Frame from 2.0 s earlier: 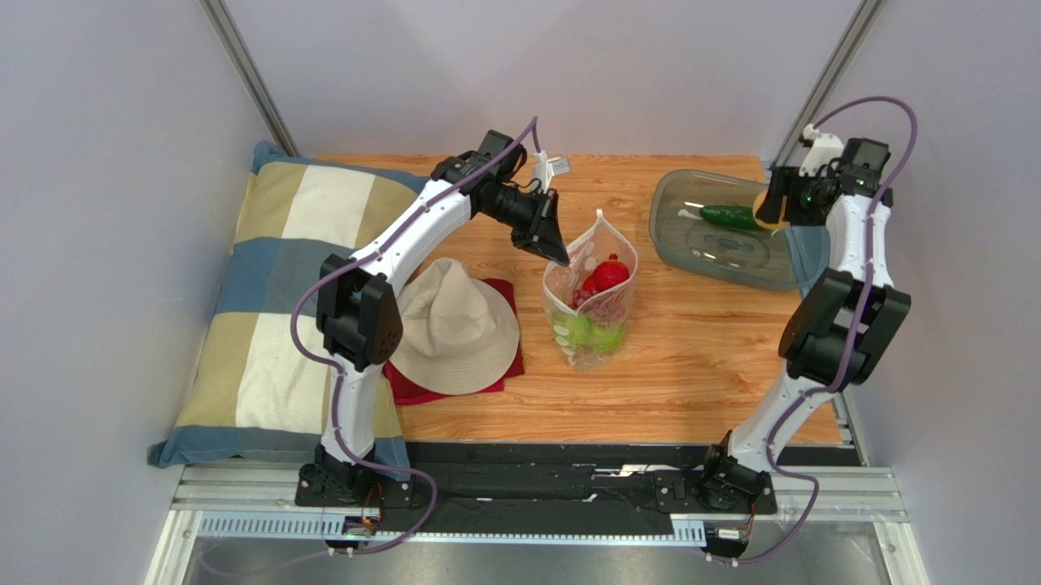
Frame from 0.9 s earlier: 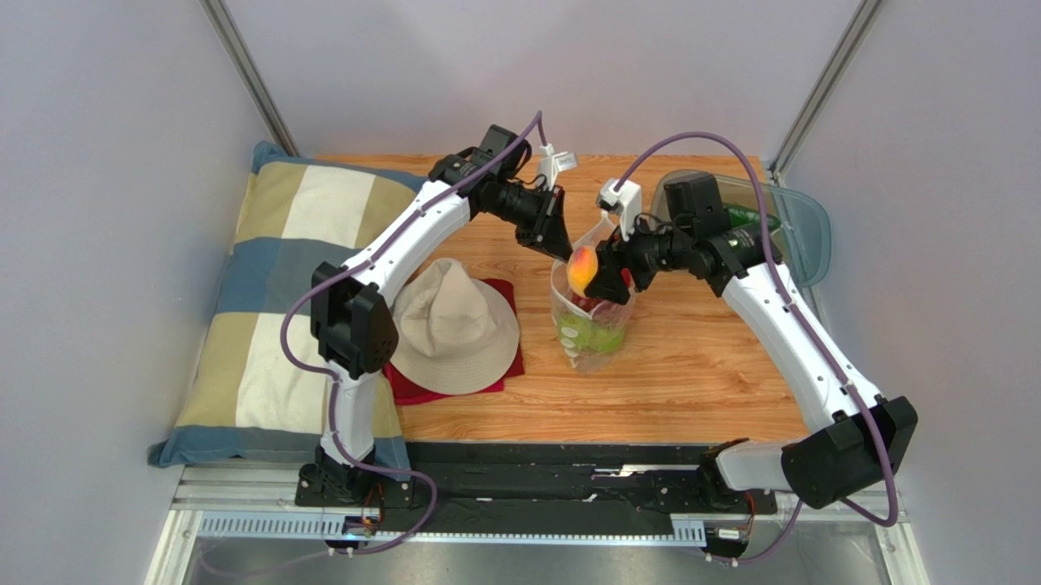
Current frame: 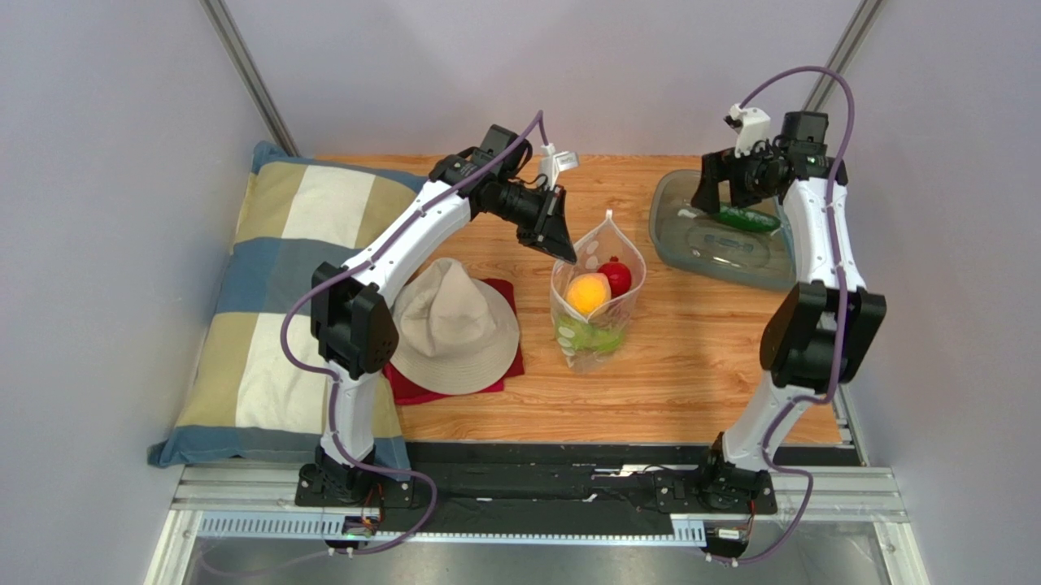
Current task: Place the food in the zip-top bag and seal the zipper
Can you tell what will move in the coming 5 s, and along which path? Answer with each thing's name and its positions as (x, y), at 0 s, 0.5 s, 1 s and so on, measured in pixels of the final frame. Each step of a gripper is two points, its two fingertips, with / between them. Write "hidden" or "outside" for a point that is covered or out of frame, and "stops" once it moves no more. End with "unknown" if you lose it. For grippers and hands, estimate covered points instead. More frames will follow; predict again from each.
dark green cucumber: (740, 219) (740, 219) (739, 221) (734, 218) (738, 153) (643, 237) (613, 282) (608, 263) (600, 276) stops
robot's right gripper: (692, 203)/(729, 191) (729, 219)/(764, 200) (720, 228)/(750, 208) (725, 229)/(739, 220) (725, 156)/(745, 151) (627, 229)/(643, 240) (596, 276)/(612, 290) (593, 255)/(610, 271) (584, 249)/(614, 277) (602, 233)/(629, 241) (629, 274)/(657, 272)

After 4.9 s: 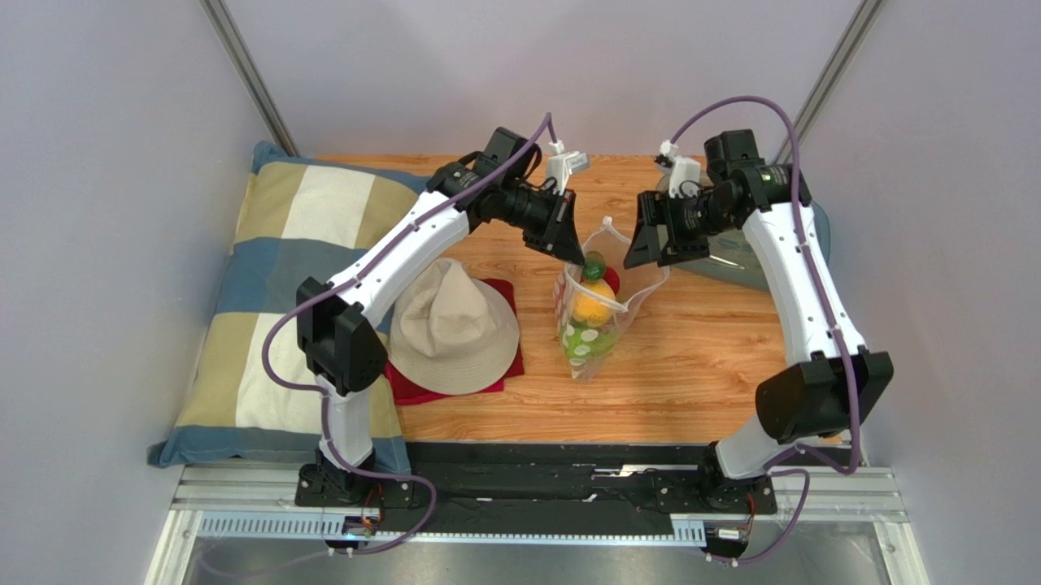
orange-yellow peach: (594, 302) (597, 299) (608, 336) (585, 308) (584, 306) (581, 326) (566, 333) (554, 312) stops
dark green cucumber: (592, 275) (594, 273) (584, 315) (577, 278) (576, 275) (583, 297) (580, 305) (576, 294) (581, 294) stops
clear polka-dot zip-top bag: (607, 299) (608, 299) (597, 321) (584, 294) (581, 293) (589, 314) (586, 323) (574, 310) (581, 305) stops
green apple: (587, 340) (584, 336) (555, 332) (547, 317) (548, 316) (580, 350) (595, 362) (573, 330) stops
dark red round fruit: (605, 283) (610, 284) (615, 302) (603, 283) (604, 282) (620, 317) (619, 326) (604, 306) stops
red apple: hidden hidden hidden hidden hidden hidden (629, 338) (607, 311) stops
robot's left gripper: (585, 263)/(585, 263) (587, 250)/(587, 250) (594, 301)/(594, 301) (580, 263)/(580, 263) (577, 260)/(577, 260) (588, 255)/(588, 255) (588, 277)/(588, 277) stops
robot's right gripper: (627, 264)/(657, 263) (629, 270)/(629, 270) (606, 276)/(612, 278) (636, 300)/(666, 304) (618, 303)/(621, 304) (595, 298)/(595, 298) (585, 302)/(585, 302) (571, 287)/(590, 288) (654, 241)/(687, 221) (664, 281)/(671, 247) (649, 254)/(652, 221)

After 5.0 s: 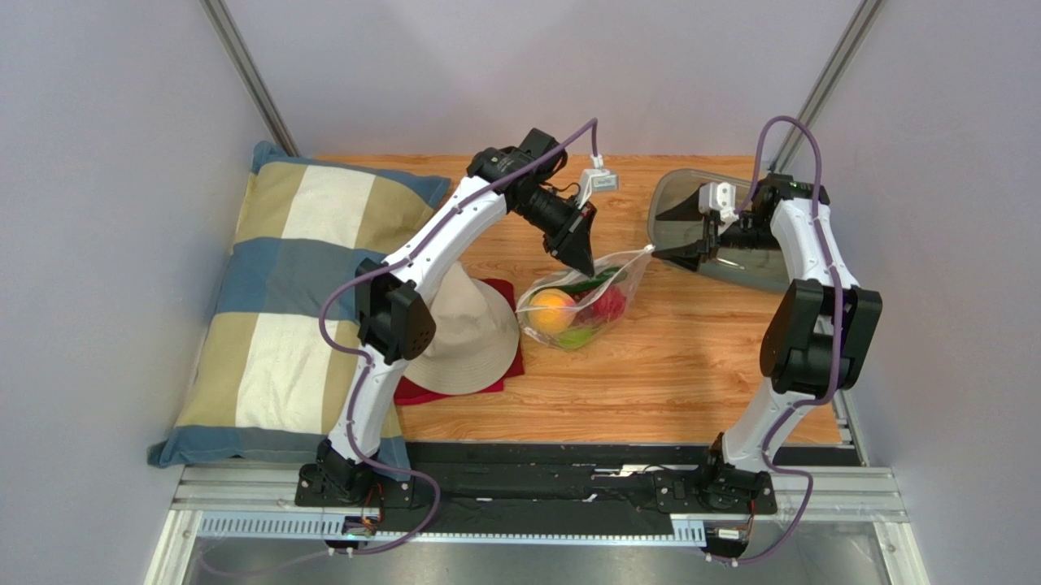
orange-yellow peach: (551, 310) (548, 311) (547, 308) (547, 306) (544, 301) (543, 298) (540, 296) (540, 294) (540, 292) (541, 283) (543, 276)
robot's left gripper: (595, 275)/(595, 275) (596, 274)/(596, 274) (598, 272)/(598, 272) (599, 270)/(599, 270) (594, 261)/(594, 261) (594, 263)/(594, 263) (591, 268)/(591, 268) (592, 264)/(592, 264) (589, 258)/(591, 260) (607, 223)/(613, 244) (635, 226)/(635, 250)
robot's right gripper: (652, 253)/(655, 219) (644, 276)/(644, 246) (653, 290)/(653, 251) (647, 272)/(647, 251) (649, 293)/(649, 264) (640, 275)/(641, 253) (636, 265)/(636, 256) (635, 274)/(635, 255) (634, 264)/(634, 264) stops

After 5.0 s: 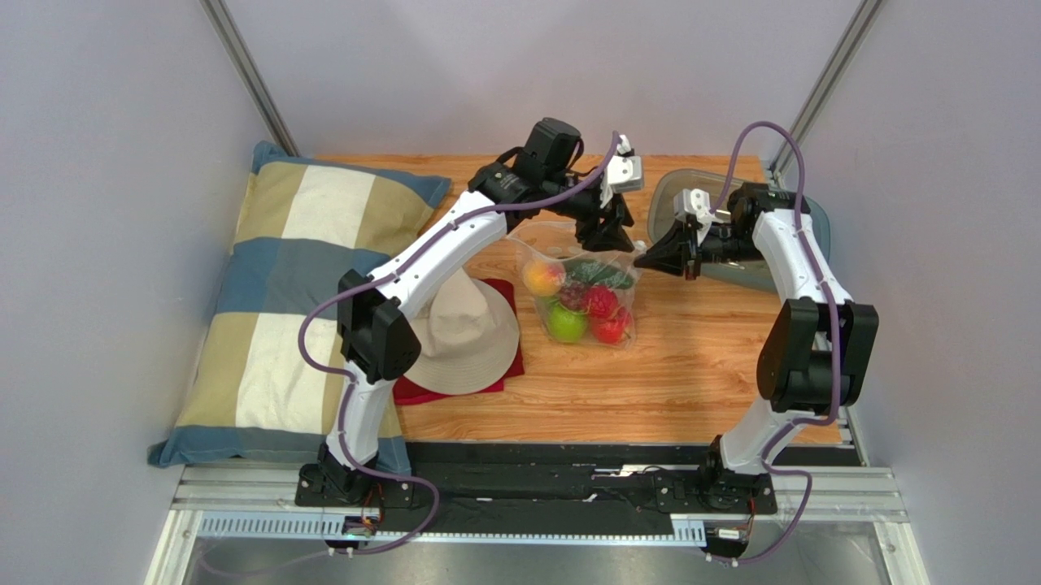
robot's left gripper: (634, 226)/(635, 250) (640, 238)/(639, 254) (636, 246)/(634, 259) (639, 246)/(637, 261) (637, 259)/(635, 270) (639, 256)/(638, 268) (636, 259)/(636, 263) (625, 258)/(624, 261) stops

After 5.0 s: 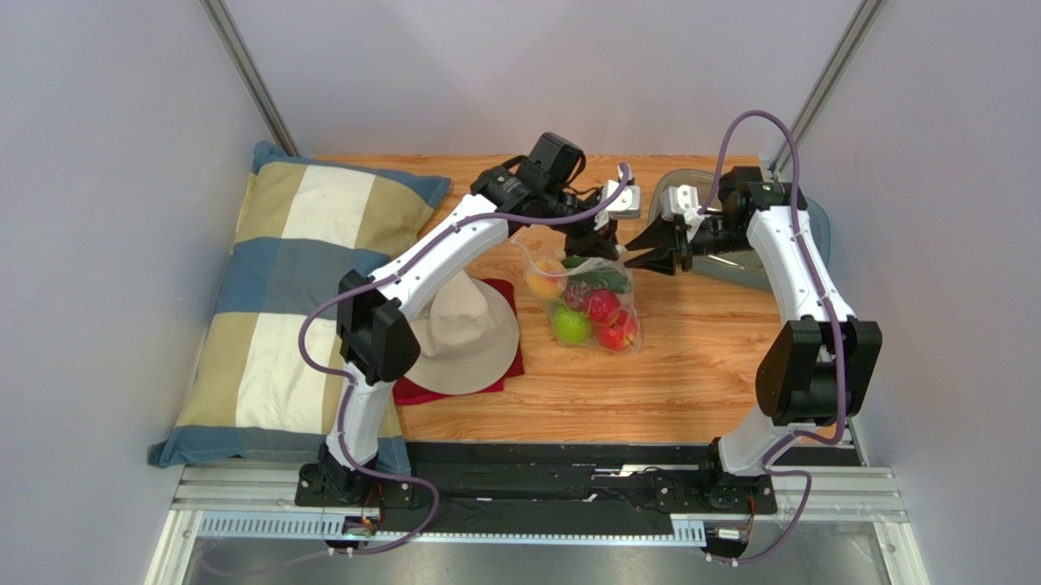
orange-yellow peach: (545, 280) (546, 280) (535, 281) (532, 284) (549, 293) (555, 293) (559, 287) (562, 282) (556, 248) (556, 282) (558, 331)
dark green cucumber: (595, 273) (596, 274) (581, 265) (578, 266) (594, 278) (601, 280) (606, 273) (609, 269) (605, 241) (605, 279) (604, 328)
clear polka-dot zip-top bag: (582, 294) (583, 294) (574, 288) (568, 286) (586, 297) (592, 298) (598, 293) (599, 289) (595, 259) (590, 286) (588, 321)
green apple: (571, 323) (571, 323) (567, 319) (566, 320) (584, 330) (589, 330) (592, 324) (592, 321) (578, 293) (569, 278) (563, 294)
dark red round fruit: (602, 305) (603, 307) (598, 297) (592, 298) (609, 309) (616, 310) (619, 304) (621, 298) (612, 273) (609, 301) (610, 319)
red apple: (615, 330) (616, 331) (612, 319) (611, 315) (632, 324) (638, 326) (639, 318) (637, 316) (620, 293) (616, 282) (616, 295)
robot's left gripper: (619, 255)/(619, 258) (616, 257)/(616, 260) (581, 246)/(581, 249) (600, 246)/(600, 250) (613, 256)/(613, 259) (603, 259)/(603, 262) (565, 257)/(565, 260) (520, 255)/(520, 258) (517, 225)/(518, 228) (517, 264)/(518, 267) (521, 326)/(521, 343)
robot's right gripper: (625, 264)/(624, 250) (625, 261)/(625, 261) (639, 257)/(639, 256) (626, 278)/(624, 237) (617, 262)/(617, 261) (629, 263)/(629, 263) (643, 257)/(643, 257) (659, 251)/(659, 251) (658, 238)/(658, 238) (643, 277)/(643, 276) (653, 370)/(654, 329)

